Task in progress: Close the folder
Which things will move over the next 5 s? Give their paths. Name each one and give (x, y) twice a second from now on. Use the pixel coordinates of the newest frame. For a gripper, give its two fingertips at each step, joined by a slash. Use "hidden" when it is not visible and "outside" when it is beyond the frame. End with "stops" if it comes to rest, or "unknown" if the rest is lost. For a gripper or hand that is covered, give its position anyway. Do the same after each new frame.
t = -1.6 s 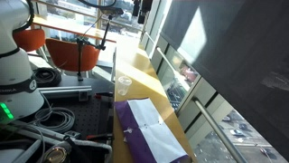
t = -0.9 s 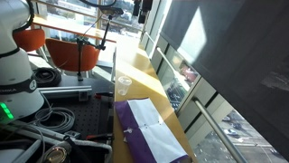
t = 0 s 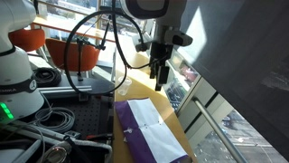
purple folder with white pages: (148, 130) (148, 130) (148, 130) (148, 130) (148, 130) (148, 130) (148, 130) (148, 130) (147, 130) (147, 129) (151, 135)
gripper: (158, 90)/(152, 79) (164, 118)/(156, 104) (181, 138)/(168, 123) (187, 142)/(173, 127) (187, 147)/(172, 132) (189, 161)/(175, 144) outside/(175, 147) (183, 161)/(176, 149) (178, 159)/(177, 156) (177, 156)/(176, 156) (186, 153)/(186, 153)

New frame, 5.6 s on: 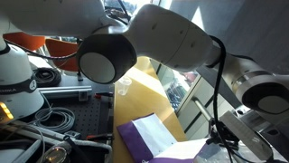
purple folder with white pages: (158, 144) (165, 147) (163, 143) (165, 140) (163, 136) (157, 126) (161, 129) (169, 136) (171, 136) (170, 133) (169, 128)
gripper: (207, 144)/(207, 143) (208, 134)/(208, 134) (200, 120)/(200, 120) (191, 109)/(190, 109) (186, 102)/(186, 102) (193, 98)/(193, 98) (201, 105)/(201, 105) (209, 109)/(209, 109) (204, 109)/(203, 109) (195, 106)/(195, 106) (187, 100)/(187, 100)

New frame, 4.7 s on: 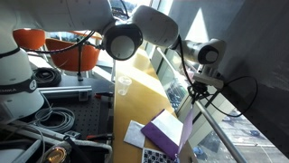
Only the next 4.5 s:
purple folder with white pages: (170, 132) (168, 126) (167, 123) (165, 127) stops
gripper: (193, 104)/(192, 104) (186, 99)/(185, 99) (182, 99)/(181, 99) (185, 99)/(176, 95) (188, 93)/(176, 88) (192, 92)/(180, 86) (190, 88)/(179, 80) (176, 77)/(167, 66) (168, 67)/(160, 54) (166, 59)/(158, 47)

